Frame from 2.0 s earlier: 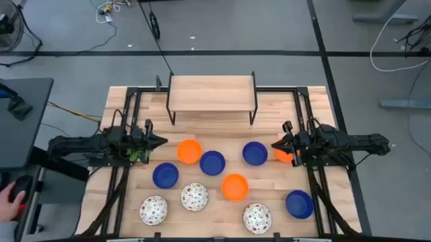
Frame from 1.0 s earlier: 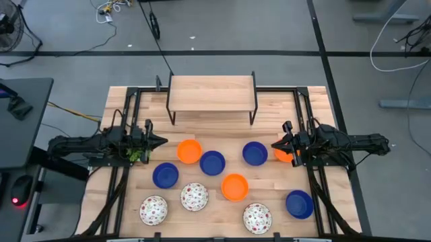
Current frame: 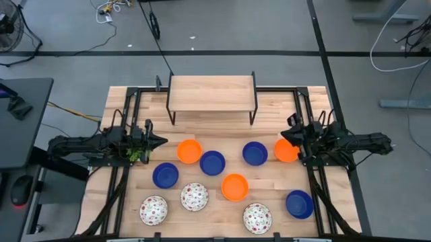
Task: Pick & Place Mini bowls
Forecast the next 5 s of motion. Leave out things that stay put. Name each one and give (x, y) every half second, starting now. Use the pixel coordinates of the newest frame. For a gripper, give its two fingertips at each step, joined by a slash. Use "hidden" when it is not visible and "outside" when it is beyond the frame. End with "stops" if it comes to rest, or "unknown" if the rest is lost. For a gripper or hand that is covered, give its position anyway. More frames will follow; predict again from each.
blue mini bowl: (255, 153) (255, 153) (255, 153) (255, 153) (248, 146) (233, 128) (233, 98) (239, 82) stops
robot's right gripper: (280, 135)/(280, 134) (252, 143)/(252, 142) (259, 170)/(256, 160) (258, 168)/(255, 161) (256, 166)/(256, 165) (242, 156)/(242, 156) (235, 100)/(235, 99) (240, 95)/(240, 95) (241, 93)/(241, 92) (242, 93)/(243, 85) (233, 142)/(231, 134)

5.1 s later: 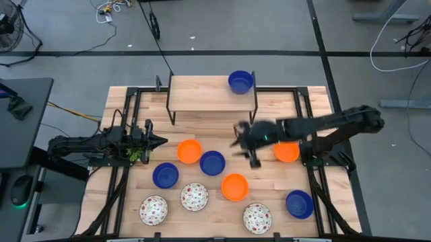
white floral mini bowl: (194, 197) (194, 197) (194, 197) (194, 197) (194, 197) (194, 197) (195, 197) (195, 193) (201, 167) (211, 110) hidden
robot's left gripper: (168, 140)/(168, 141) (168, 138)/(168, 139) (150, 139)/(149, 140) (192, 153)/(192, 154) (211, 178)/(211, 182) (199, 209)/(199, 218) (193, 210)/(194, 217) (196, 209)/(196, 210) (204, 180)/(204, 180) (209, 108)/(209, 108) (213, 88)/(213, 89)
robot's right gripper: (232, 155)/(230, 147) (232, 166)/(230, 160) (232, 165)/(231, 158) (233, 166)/(232, 160) (234, 167)/(232, 161) (234, 166)/(232, 161) (234, 166)/(232, 161) (234, 166)/(232, 161) (236, 170)/(234, 165) stops

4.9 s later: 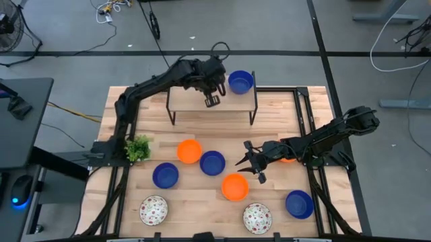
robot's left gripper: (214, 88)/(214, 88) (215, 89)/(215, 90) (216, 91)/(216, 92) (215, 90)/(216, 94) (204, 96)/(206, 103) (209, 135)/(210, 141) (201, 165)/(202, 171) (187, 170)/(190, 177) (192, 158)/(194, 166) stops

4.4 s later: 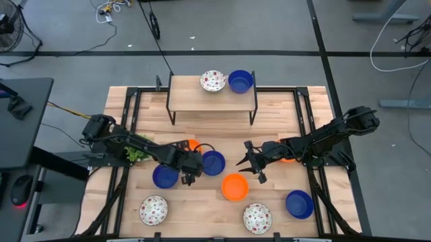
orange mini bowl: (189, 151) (189, 151) (190, 151) (190, 151) (193, 131) (196, 111) hidden hidden hidden hidden (185, 84)
robot's left gripper: (192, 160)/(193, 164) (192, 160)/(193, 164) (190, 160)/(191, 165) (191, 161)/(191, 165) (191, 164)/(191, 164) (202, 133)/(202, 134) (192, 103)/(192, 104) (189, 94)/(190, 95) (193, 93)/(193, 94) (191, 91)/(192, 93) (194, 86)/(198, 93)

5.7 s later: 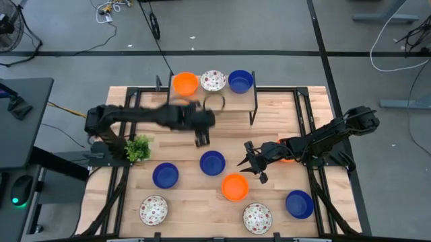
blue mini bowl: (212, 163) (212, 163) (212, 163) (217, 148) (224, 125) (232, 100) (243, 76) (242, 80) stops
robot's left gripper: (207, 121)/(208, 128) (201, 151)/(204, 156) (192, 154)/(195, 158) (194, 153)/(196, 157) (195, 153)/(197, 157) (208, 150)/(210, 154) (209, 147)/(211, 151) (209, 148)/(211, 152) stops
robot's right gripper: (240, 171)/(238, 166) (236, 172)/(234, 166) (224, 176)/(219, 170) (221, 172)/(218, 169) (228, 167)/(228, 167) (236, 109)/(236, 109) (243, 89)/(243, 89) (242, 90)/(242, 90) (241, 91)/(242, 88) (239, 95)/(239, 90) (239, 142)/(238, 139)

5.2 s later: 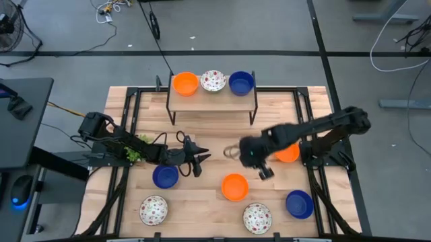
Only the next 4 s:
white floral mini bowl: (257, 218) (257, 218) (257, 218) (258, 218) (258, 217) (257, 217) (257, 216) (258, 213) (245, 186)
robot's right gripper: (249, 168)/(247, 165) (265, 198)/(262, 195) (275, 221)/(267, 217) (273, 220)/(268, 219) (271, 220)/(268, 219) (272, 220)/(269, 220) (271, 218)/(270, 218) (272, 218)/(272, 218) (257, 194)/(257, 194)

